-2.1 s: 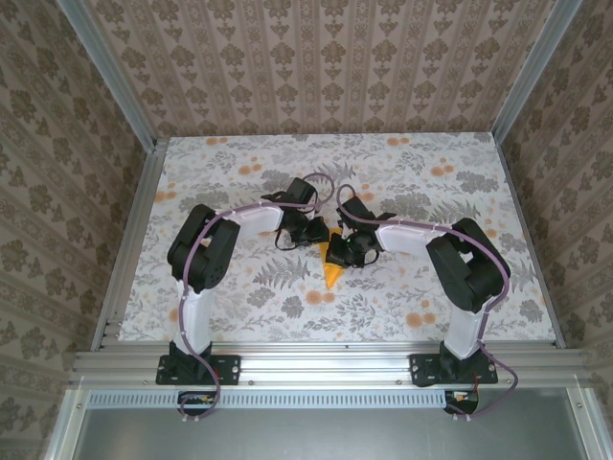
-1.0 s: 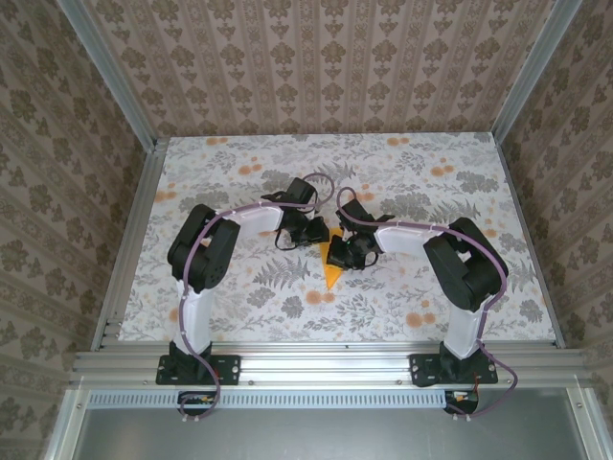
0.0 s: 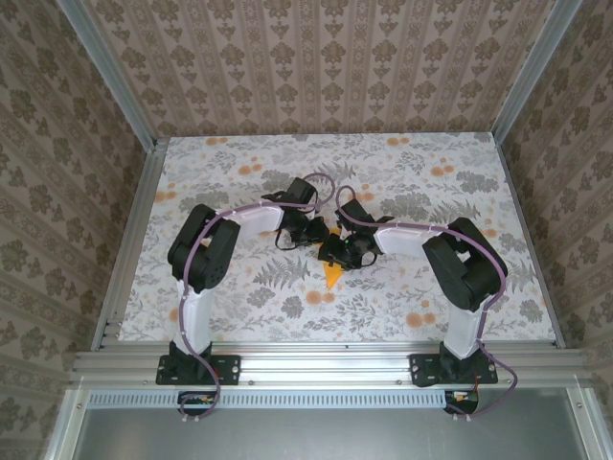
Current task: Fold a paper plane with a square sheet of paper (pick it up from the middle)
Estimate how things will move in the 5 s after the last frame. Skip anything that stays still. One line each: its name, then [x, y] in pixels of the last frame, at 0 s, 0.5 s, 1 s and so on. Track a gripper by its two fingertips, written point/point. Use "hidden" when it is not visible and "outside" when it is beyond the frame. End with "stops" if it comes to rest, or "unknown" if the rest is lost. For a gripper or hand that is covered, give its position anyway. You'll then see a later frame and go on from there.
robot's left gripper: [322, 242]/[326, 241] [322, 242]/[326, 241] [323, 242]/[327, 241] [318, 250]/[319, 249] [321, 256]/[321, 256] [323, 257]/[324, 257] [321, 260]/[322, 260] stops
robot's right gripper: [321, 260]/[330, 265] [324, 262]/[330, 265] [329, 265]/[329, 265] [328, 265]/[328, 265] [328, 265]/[328, 265] [328, 265]/[328, 265] [328, 264]/[328, 265] [327, 265]/[327, 266] [327, 277]/[327, 277] stops

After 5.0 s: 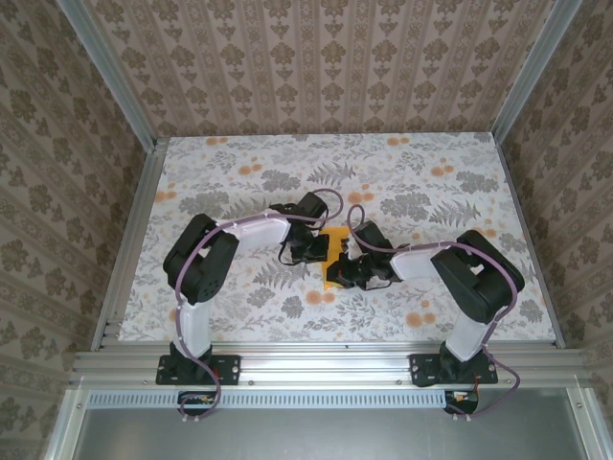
robot's left gripper: [320, 261]/[320, 261] [320, 261]/[320, 261] [320, 261]/[321, 261] [320, 261]/[321, 261] [320, 260]/[321, 260] [316, 258]/[317, 257] [324, 275]/[324, 275] [322, 278]/[322, 278] stops
robot's right gripper: [325, 281]/[325, 281] [324, 284]/[325, 285] [325, 290]/[326, 290] [332, 267]/[333, 268] [332, 269]/[333, 269] [333, 269]/[334, 269] [331, 266]/[332, 267] [331, 265]/[332, 266] [340, 255]/[341, 256] [349, 237]/[350, 238] [335, 263]/[335, 264]

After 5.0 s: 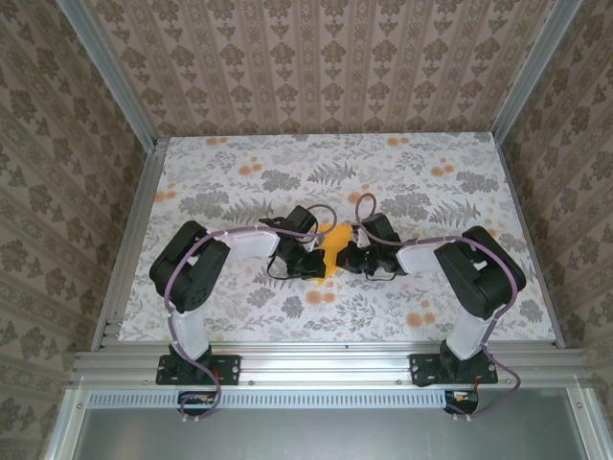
orange folded paper: [330, 250] [329, 250] [326, 252] [334, 250] [340, 248] stops
robot's left gripper: [320, 279]/[321, 279] [320, 279]/[320, 279] [308, 273]/[313, 273] [300, 267]/[309, 265] [307, 259]/[317, 258] [328, 252]/[334, 252] [332, 250]/[335, 250] [328, 255]/[330, 255] stops
robot's right gripper: [335, 263]/[335, 264] [344, 253]/[345, 253] [348, 237]/[351, 238] [337, 236]/[341, 238] [358, 239]/[366, 242] [367, 226]/[390, 242] [362, 235]/[383, 251] [350, 246]/[364, 261] [347, 245]/[358, 260] [343, 252]/[354, 267] [343, 251]/[354, 265]

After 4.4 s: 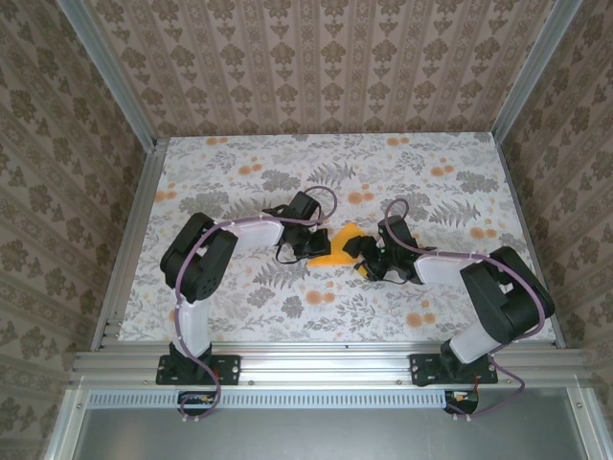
robot's right gripper: [343, 252]/[354, 267] [343, 251]/[354, 266] [344, 249]/[354, 261] [344, 249]/[349, 256] [343, 253]/[348, 259] [350, 263]/[350, 263] [352, 263]/[352, 263] [344, 263]/[349, 267] stops

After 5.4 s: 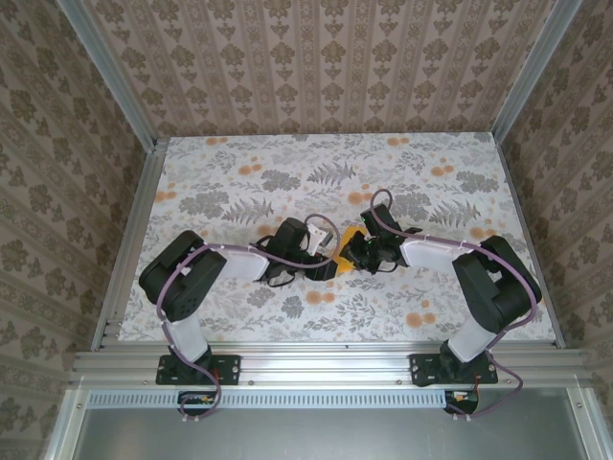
orange folded paper: [346, 252] [348, 250] [352, 248] [354, 248] [357, 248] [363, 256] [367, 255] stops
robot's left gripper: [327, 265]/[336, 269] [329, 263]/[338, 271] [330, 266]/[337, 275] [332, 261]/[337, 269] [337, 261]/[341, 267] [345, 264]/[345, 265] [346, 263]/[347, 263] [353, 260]/[353, 260] stops
robot's right gripper: [341, 258]/[344, 260] [342, 256]/[343, 258] [344, 255]/[345, 256] [346, 256]/[346, 257] [347, 254]/[348, 255] [355, 238]/[364, 251] [371, 247]/[381, 256] [363, 257]/[370, 262] [364, 256]/[371, 262] [366, 256]/[374, 262] [366, 255]/[377, 262]

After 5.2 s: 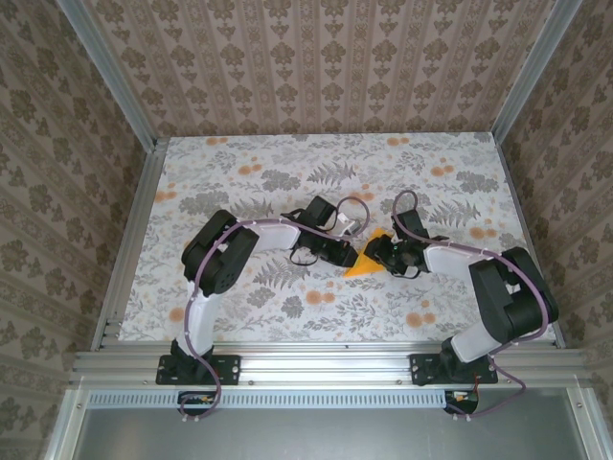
robot's left gripper: [355, 263]/[357, 264] [352, 259]/[355, 260] [352, 264]/[353, 265] [351, 267]/[351, 267] [356, 258]/[359, 260] [356, 256]/[362, 260] [361, 259]/[363, 260] [365, 261]/[365, 261] stops

